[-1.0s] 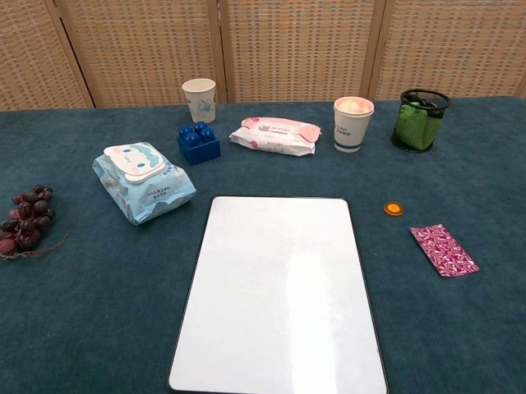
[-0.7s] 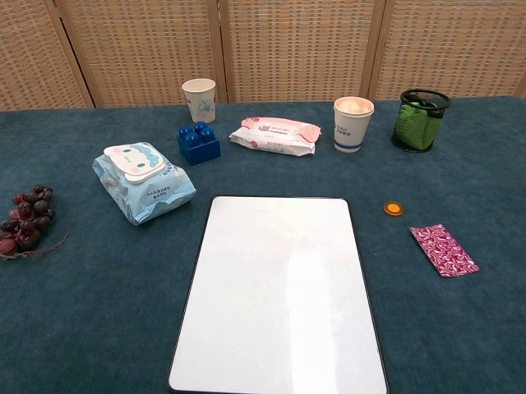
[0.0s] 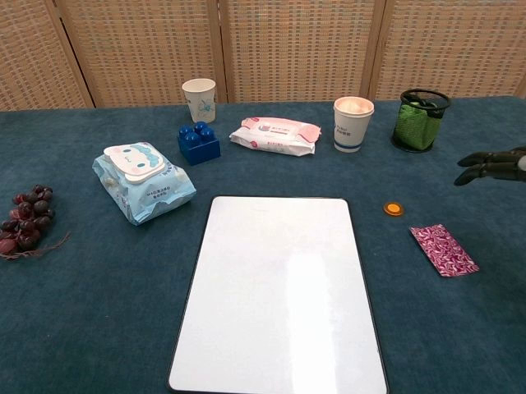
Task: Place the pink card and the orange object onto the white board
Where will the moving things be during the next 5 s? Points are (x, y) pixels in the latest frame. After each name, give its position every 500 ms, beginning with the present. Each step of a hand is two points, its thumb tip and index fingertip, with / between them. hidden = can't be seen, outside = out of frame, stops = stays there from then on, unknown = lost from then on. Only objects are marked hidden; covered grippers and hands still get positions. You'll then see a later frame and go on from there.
pink patterned card: (444, 250) (444, 250) (444, 250) (444, 250) (443, 251) (441, 247) (429, 243) (351, 231) (283, 264) (283, 269) (283, 270)
five-fingered robot hand: (524, 231)/(456, 183) (481, 259)/(431, 206) (473, 272)/(423, 218) (467, 274)/(418, 222) (463, 278)/(417, 225) (459, 274)/(416, 222) (448, 270)/(404, 217) (370, 257)/(330, 202) (316, 275)/(279, 216) (358, 221)/(336, 180) (385, 208)/(372, 180)

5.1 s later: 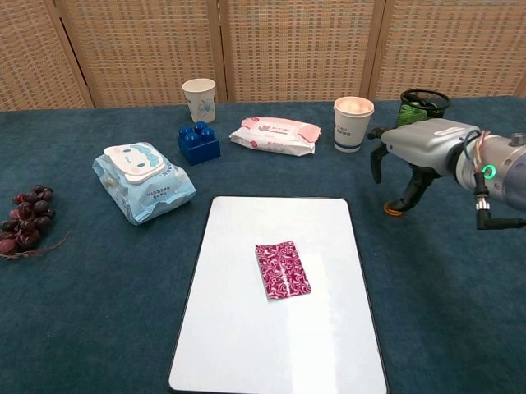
orange round magnet: (394, 209) (394, 209) (394, 209) (393, 210) (387, 210) (379, 210) (362, 208) (339, 204) (283, 230) (279, 250) (284, 260)
five-fingered robot hand: (390, 207)/(378, 181) (390, 214)/(382, 194) (401, 217)/(393, 199) (404, 218)/(398, 204) (396, 218)/(390, 204) (389, 218)/(383, 204) (370, 216)/(368, 202) (346, 214)/(346, 198) (294, 241)/(292, 224) (288, 259)/(287, 242) (299, 263)/(273, 215)

